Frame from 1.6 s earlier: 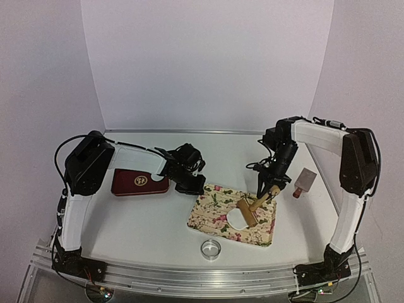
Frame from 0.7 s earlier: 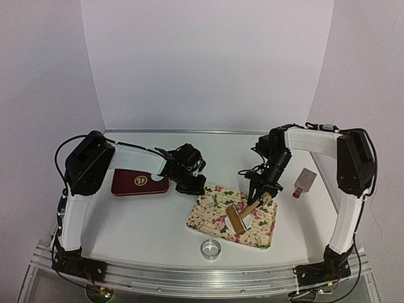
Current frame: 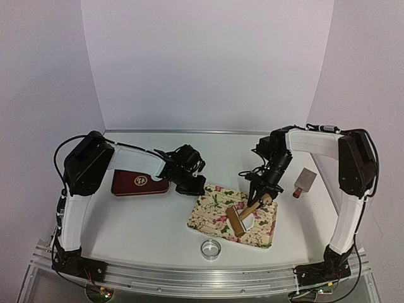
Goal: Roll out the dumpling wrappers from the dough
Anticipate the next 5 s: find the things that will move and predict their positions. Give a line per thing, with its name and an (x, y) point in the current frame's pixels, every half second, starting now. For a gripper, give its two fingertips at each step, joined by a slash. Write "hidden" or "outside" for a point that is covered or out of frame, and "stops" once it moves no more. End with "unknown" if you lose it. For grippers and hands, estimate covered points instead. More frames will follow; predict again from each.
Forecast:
wooden dough roller: (247, 214) (253, 213) (259, 212) (263, 212) (264, 212) (253, 214) (266, 211) (270, 211) (261, 212) (268, 211) (273, 210)
flattened white dough: (241, 221) (244, 221) (247, 221) (249, 221) (249, 220) (248, 221) (251, 220) (253, 220) (250, 221) (252, 220) (255, 218)
right gripper: (249, 206)/(258, 208) (256, 205)/(264, 208) (262, 204)/(270, 207) (265, 203)/(273, 207) (266, 204)/(274, 208) (255, 206)/(264, 209) (269, 203)/(277, 206) (272, 203)/(280, 206) (264, 204)/(272, 208) (270, 202)/(278, 206) (275, 202)/(284, 205)

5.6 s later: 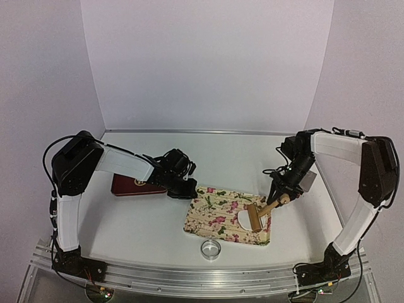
wooden dough roller: (266, 211) (260, 213) (261, 213) (258, 213) (252, 214) (262, 213) (271, 207) (276, 190) (278, 153) (256, 164) (248, 168)
floral tray: (229, 215) (227, 216) (226, 216) (225, 216) (224, 216) (223, 216) (222, 215) (224, 213) (222, 218) stops
left gripper: (196, 198)/(197, 195) (195, 198)/(196, 195) (194, 198)/(195, 195) (193, 198)/(194, 195) (192, 198)/(193, 195) (190, 199)/(191, 196) (188, 200)/(189, 197) (188, 199)/(189, 196) (190, 198)/(191, 194) (190, 178)/(193, 175) (184, 184)/(188, 182)
right gripper: (268, 204)/(276, 207) (262, 204)/(270, 208) (264, 205)/(273, 208) (260, 205)/(269, 208) (254, 205)/(263, 208) (264, 204)/(272, 208) (273, 199)/(281, 202) (277, 182)/(285, 185) (279, 145)/(287, 150) (258, 157)/(265, 162) (248, 176)/(254, 180)

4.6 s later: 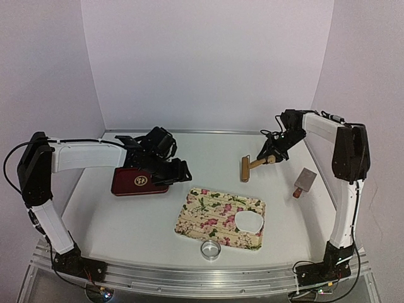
wooden dough roller: (256, 166) (246, 168) (237, 170) (228, 172) (219, 174) stops
left gripper: (189, 181)/(192, 178) (183, 185)/(187, 182) (178, 189)/(182, 187) (172, 194)/(177, 191) (167, 198)/(172, 196) (165, 199)/(170, 196) (165, 198)/(170, 196) (165, 198)/(170, 195) (165, 198)/(170, 195) (164, 200)/(169, 198) (163, 201)/(168, 199)
right gripper: (258, 158)/(265, 164) (246, 179)/(253, 183) (234, 199)/(241, 201) (223, 219)/(228, 220) (211, 240)/(216, 238) (210, 247)/(214, 245) (212, 247)/(215, 246) (212, 245)/(216, 243) stops

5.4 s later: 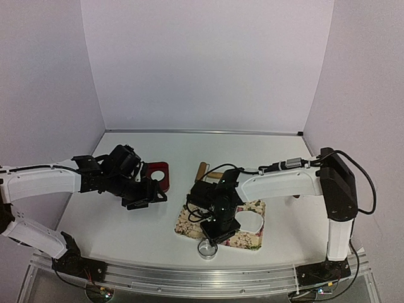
metal ring cutter: (207, 249) (207, 249) (207, 249) (207, 249) (208, 250) (208, 251) (210, 248) (216, 245) (228, 238) (232, 219) (243, 212)
left gripper: (162, 202)/(167, 199) (168, 217)/(173, 214) (187, 240)/(192, 237) (210, 240)/(216, 236) (212, 241)/(219, 239) (208, 246)/(214, 244) (207, 248)/(213, 246) (215, 248)/(220, 246) (226, 241)/(232, 237) (229, 222)/(235, 218) (239, 213)/(244, 210)
right gripper: (211, 246)/(215, 244) (219, 234)/(224, 233) (239, 218)/(246, 218) (249, 206)/(263, 207) (252, 198)/(268, 199) (255, 195)/(267, 197) (263, 194)/(270, 196) (266, 196)/(271, 198) (264, 200)/(271, 202) (257, 205)/(274, 207) (263, 199)/(281, 202)

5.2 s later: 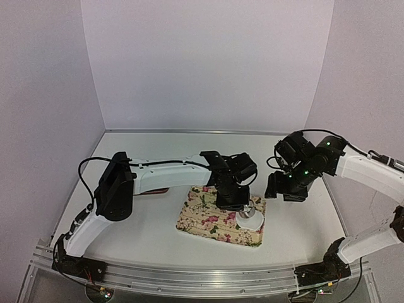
left gripper: (242, 210)/(247, 206) (244, 213)/(249, 210) (244, 214)/(248, 211) (242, 211)/(247, 208) (239, 205)/(244, 202) (237, 199)/(242, 197) (241, 207)/(245, 205) (242, 208)/(246, 206) stops
right gripper: (265, 197)/(284, 200) (267, 197)/(286, 199) (267, 195)/(287, 197) (264, 197)/(282, 198) (259, 200)/(274, 201) (255, 203)/(266, 204) (252, 205)/(261, 206) (252, 207)/(260, 208) (251, 209)/(258, 210) (251, 211)/(256, 212) (251, 213)/(256, 213)

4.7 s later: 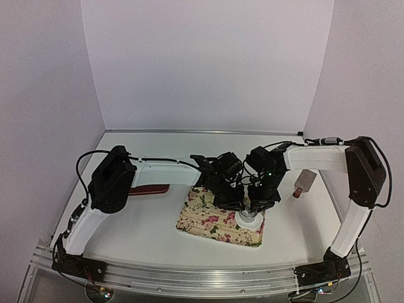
right gripper: (251, 212)/(256, 213) (251, 213)/(256, 214) (253, 214)/(258, 214) (254, 212)/(263, 212) (253, 209)/(268, 211) (253, 209)/(273, 210) (255, 209)/(274, 211) (256, 210)/(269, 211) (256, 211)/(264, 211) stops

